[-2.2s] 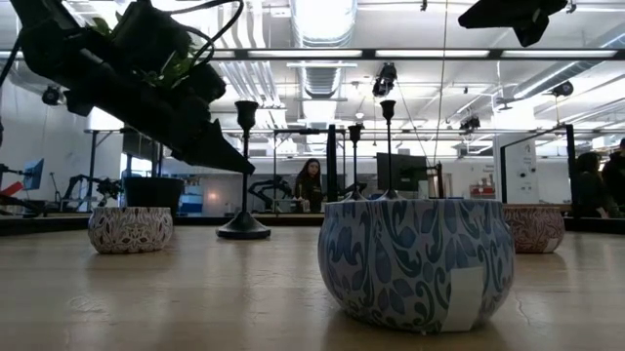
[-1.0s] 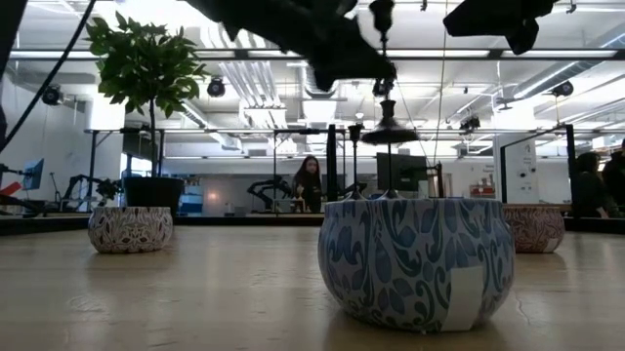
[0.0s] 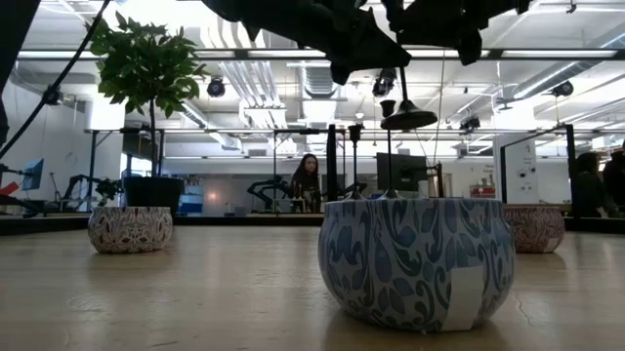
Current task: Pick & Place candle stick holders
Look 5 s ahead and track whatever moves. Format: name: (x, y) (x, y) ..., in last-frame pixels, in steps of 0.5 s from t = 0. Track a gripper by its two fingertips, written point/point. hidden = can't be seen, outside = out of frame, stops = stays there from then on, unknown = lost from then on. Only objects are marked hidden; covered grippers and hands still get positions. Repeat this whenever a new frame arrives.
black candlestick holder: (402, 63) (401, 60) (401, 60) (398, 65) (389, 87) (379, 110) (366, 134) (363, 147) (360, 156) stops
robot's left gripper: (404, 55)/(405, 54) (403, 50)/(404, 48) (403, 51)/(405, 46) (369, 61)/(374, 44) (290, 34)/(294, 13) (250, 32)/(254, 12) (250, 36)/(255, 17) stops
robot's right gripper: (389, 32)/(393, 42) (391, 37)/(391, 38) (390, 37)/(390, 37) (393, 45)/(393, 45) (383, 72)/(383, 72) (375, 92)/(375, 92) (359, 119)/(359, 119) (358, 131)/(358, 131) (354, 140)/(354, 140) stops

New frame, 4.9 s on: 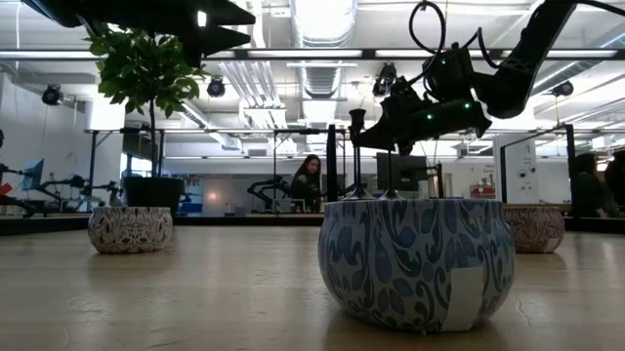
robot's right gripper: (351, 143)/(353, 144) (350, 139)/(352, 142) (366, 147)/(369, 152) (407, 103)/(409, 112) outside/(440, 27) (493, 13)/(484, 32) (479, 42)/(471, 59) (475, 104)/(457, 117) (492, 136)/(471, 150) (473, 144)/(459, 158) (472, 153)/(461, 169)

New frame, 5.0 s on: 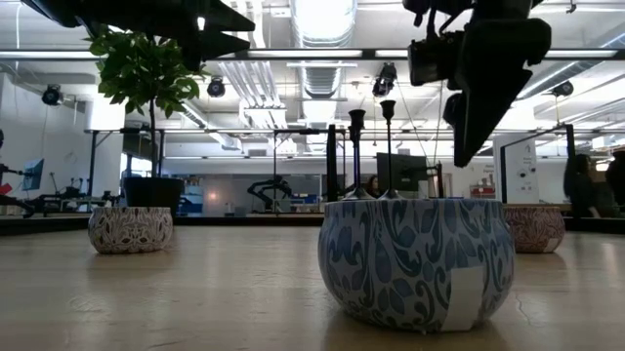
red patterned candle tin: (528, 228) (528, 228) (528, 228) (528, 228) (529, 229) (532, 229) (527, 211) (509, 167) (497, 155) (488, 148) (486, 147)
robot's right gripper: (472, 153)/(461, 169) (519, 177)/(499, 191) (541, 180)/(510, 195) (549, 255)/(514, 248) (538, 255)/(503, 249) (534, 255)/(507, 250) (542, 247)/(515, 243) (508, 181)/(497, 189) (489, 160)/(493, 167) (480, 161)/(493, 165) (474, 158)/(489, 160)

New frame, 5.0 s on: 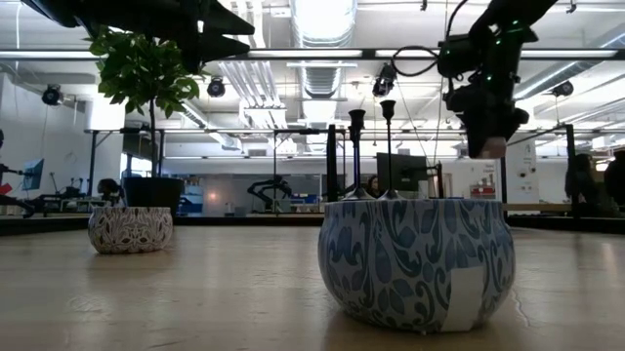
red patterned candle tin: (486, 147) (473, 152) (475, 164) (476, 174) (478, 181) (479, 185) (481, 188) (482, 190) (484, 191) stops
robot's right gripper: (474, 158)/(489, 160) (464, 163)/(475, 164) (474, 179)/(475, 179) (467, 185)/(479, 184) (464, 193)/(478, 193) (464, 195)/(484, 194) (468, 200)/(492, 198) (467, 200)/(493, 200) (469, 202)/(495, 201) stops

